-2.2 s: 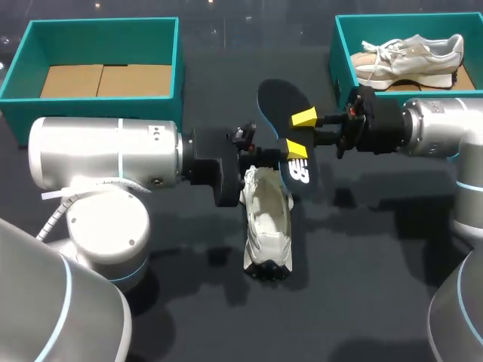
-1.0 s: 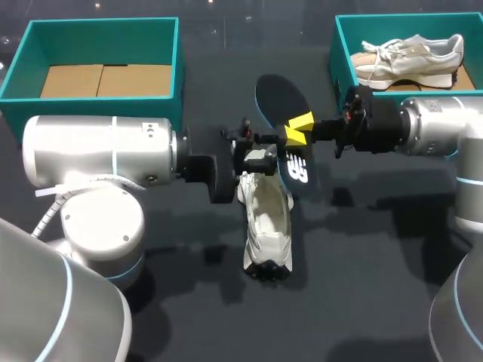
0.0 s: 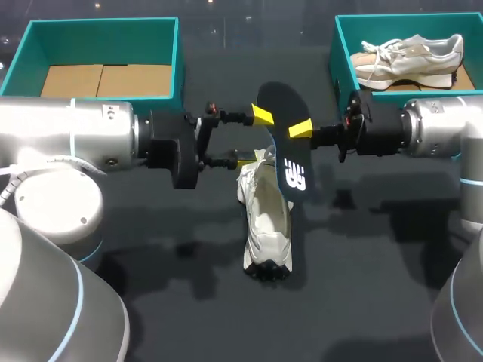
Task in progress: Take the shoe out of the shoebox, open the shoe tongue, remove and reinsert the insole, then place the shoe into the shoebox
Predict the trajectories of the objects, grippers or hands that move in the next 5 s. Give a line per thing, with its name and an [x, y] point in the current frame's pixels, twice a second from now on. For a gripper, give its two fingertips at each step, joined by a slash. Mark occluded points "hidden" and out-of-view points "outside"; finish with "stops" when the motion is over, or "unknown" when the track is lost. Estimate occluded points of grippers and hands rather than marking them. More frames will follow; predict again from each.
robot's left gripper: [271, 122]/[257, 156] [256, 108]/[234, 140] [264, 86]/[237, 120] [282, 70]/[243, 99] [298, 57]/[252, 83] [315, 62]/[266, 76] [314, 67]/[266, 71] [320, 70]/[273, 68] [306, 76]/[256, 79] [292, 82]/[243, 94] [287, 81]/[242, 103]

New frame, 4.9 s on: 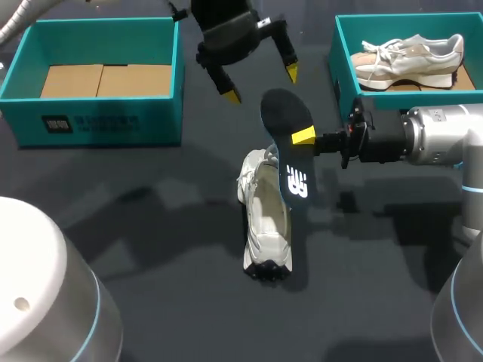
black and blue insole: [289, 145] [289, 145] [288, 142] [282, 143] [277, 144] [273, 146] [270, 149] [267, 153] [263, 155] [260, 160] [257, 171]
robot's left gripper: [290, 81]/[243, 101] [279, 90]/[238, 116] [273, 96]/[239, 128] [263, 100]/[238, 136] [267, 106]/[251, 143] [268, 115]/[261, 144] [274, 126]/[270, 143] [274, 132]/[272, 139] [273, 136]/[273, 138] [262, 141]/[261, 143] [265, 157]/[263, 159]
robot's right gripper: [291, 141]/[291, 143] [291, 141]/[291, 143] [289, 138]/[289, 140] [288, 141]/[287, 142] [278, 139]/[277, 141] [272, 140]/[272, 142] [270, 144]/[270, 146] [270, 145]/[270, 147] [274, 146]/[271, 156] [283, 140]/[289, 166] [281, 153]/[294, 170]

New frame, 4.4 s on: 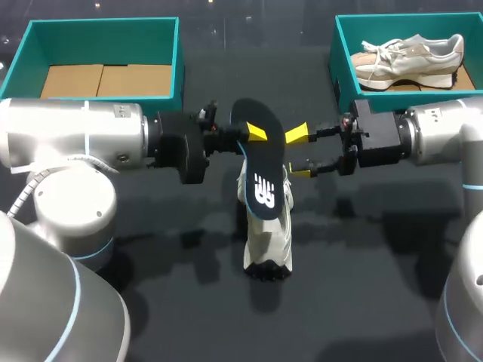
black and blue insole: [260, 158] [257, 169] [254, 180] [257, 203] [251, 214] [249, 210] [248, 202] [244, 203] [248, 201] [256, 206] [264, 205]
robot's left gripper: [264, 138]/[264, 141] [263, 154]/[262, 156] [256, 151]/[255, 153] [269, 189]/[267, 192] [255, 192]/[254, 194] [257, 204]/[256, 207] [260, 200]/[259, 203] [252, 214]/[251, 217] [257, 213]/[256, 216] [265, 212]/[264, 215] [276, 213]/[275, 216]
robot's right gripper: [285, 141]/[288, 166] [281, 148]/[293, 169] [284, 159]/[300, 171] [302, 192]/[315, 190] [302, 201]/[315, 195] [309, 226]/[318, 207] [311, 236]/[318, 213] [300, 251]/[307, 223] [300, 254]/[304, 222] [302, 253]/[304, 217] [302, 250]/[302, 215]

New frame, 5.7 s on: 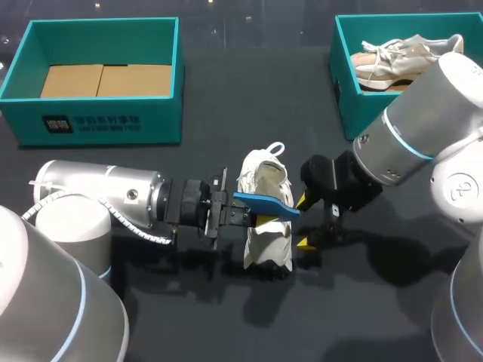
black and blue insole: [266, 206] [268, 212] [264, 214] [262, 215] [262, 215] [264, 214] [265, 214] [268, 218] [267, 220] [269, 219] [265, 215]

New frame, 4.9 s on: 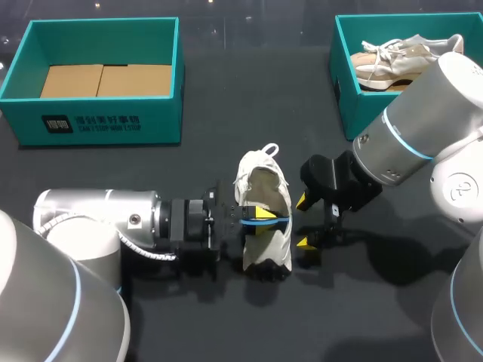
black and blue insole: [265, 216] [263, 211] [265, 209] [266, 209] [266, 206] stops
robot's left gripper: [275, 220]/[275, 223] [272, 219]/[272, 222] [276, 212]/[276, 221] [278, 216]/[278, 219] [278, 217]/[278, 219] [282, 216]/[282, 219] [279, 209]/[279, 219] [279, 220]/[278, 223] [284, 219]/[284, 223] [281, 216]/[281, 221] [277, 222]/[277, 224]

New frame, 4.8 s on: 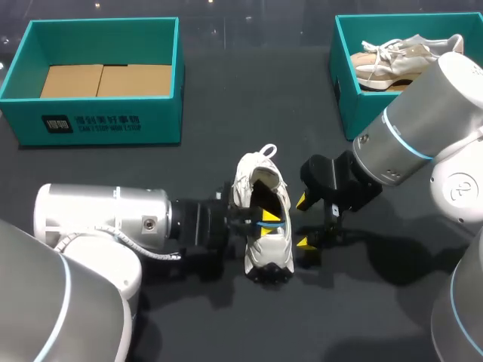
robot's left gripper: [278, 223]/[277, 226] [282, 217]/[282, 222] [277, 215]/[276, 224] [275, 223]/[274, 226] [277, 214]/[275, 225] [271, 214]/[267, 227] [265, 219]/[259, 230] [246, 210]/[238, 221] [221, 193]/[215, 199] [201, 186]/[201, 186] [208, 186]/[208, 186]
robot's right gripper: [301, 248]/[299, 214] [301, 248]/[299, 214] [301, 248]/[299, 214] [301, 248]/[299, 214] [301, 248]/[299, 214] [301, 248]/[299, 214] [303, 247]/[302, 213] [325, 246]/[325, 211] [332, 244]/[331, 209] stops

